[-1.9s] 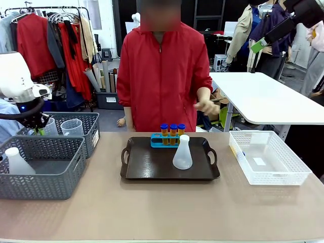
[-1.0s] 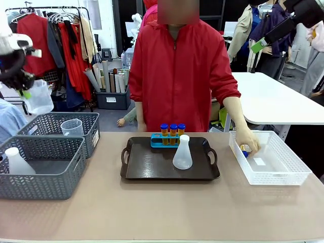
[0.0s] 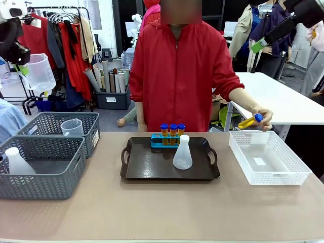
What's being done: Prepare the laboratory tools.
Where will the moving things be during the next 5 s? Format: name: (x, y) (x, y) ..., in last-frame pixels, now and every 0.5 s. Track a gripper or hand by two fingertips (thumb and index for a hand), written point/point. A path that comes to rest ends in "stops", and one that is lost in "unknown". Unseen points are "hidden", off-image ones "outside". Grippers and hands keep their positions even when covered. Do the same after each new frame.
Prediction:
clear plastic measuring jug with handle: (37, 73) (45, 59) (52, 44) (74, 38) (100, 54) (114, 72) (123, 88) (128, 100) (121, 95) (117, 93) (117, 93)
blue-capped test tube of yellow liquid: (250, 121) (215, 83) (179, 45) (169, 9) hidden hidden (162, 32) (153, 95) (156, 118) (157, 131) (157, 134)
hand on the right: (255, 117)/(261, 122) (218, 74)/(219, 80) (181, 31)/(178, 38) outside outside outside (164, 15)/(160, 21) (156, 83)/(152, 88) (156, 106)/(155, 111) (158, 118)/(157, 124) (162, 106)/(166, 109)
hand on the left: (147, 133)/(144, 141) (146, 134)/(143, 141) (145, 134)/(142, 141) (144, 135)/(141, 142) (142, 135)/(139, 142) (142, 135)/(139, 142) (142, 135)/(139, 142) (141, 135)/(138, 142) (139, 135)/(136, 142) stops
robot's left gripper: (26, 74)/(23, 73) (26, 72)/(23, 71) (34, 46)/(32, 44) (56, 36)/(54, 34) (85, 53)/(84, 51) (101, 73)/(100, 71) (108, 87)/(108, 86) (112, 97)/(112, 95) (106, 93)/(106, 91) (101, 90)/(101, 89) (102, 91)/(101, 89)

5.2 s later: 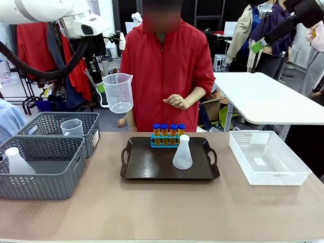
clear plastic measuring jug with handle: (117, 93) (121, 97) (135, 113) (147, 128) (152, 135) (151, 141) (149, 145) (149, 147) stops
hand on the right: (164, 101)/(169, 103) (171, 102)/(173, 105) outside outside outside outside outside outside outside outside outside
robot's left gripper: (102, 91)/(101, 89) (104, 93)/(104, 92) (124, 110)/(124, 108) (133, 123)/(133, 121) (140, 131)/(140, 129) (139, 137)/(139, 135) (137, 142)/(137, 140) (137, 144)/(137, 143) (137, 145)/(138, 142) (136, 147)/(138, 138) (136, 145)/(138, 134)

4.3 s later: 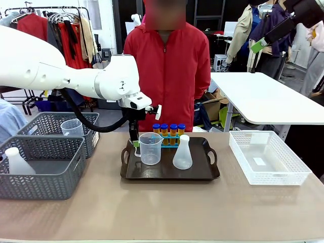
robot's left gripper: (137, 147)/(138, 139) (136, 146)/(137, 135) (136, 145)/(138, 134) (136, 145)/(138, 134) (136, 145)/(138, 134) (131, 134)/(133, 124) (123, 111)/(125, 101) (112, 88)/(114, 77) (106, 69)/(106, 59) (99, 61)/(98, 51) (98, 61)/(97, 52)

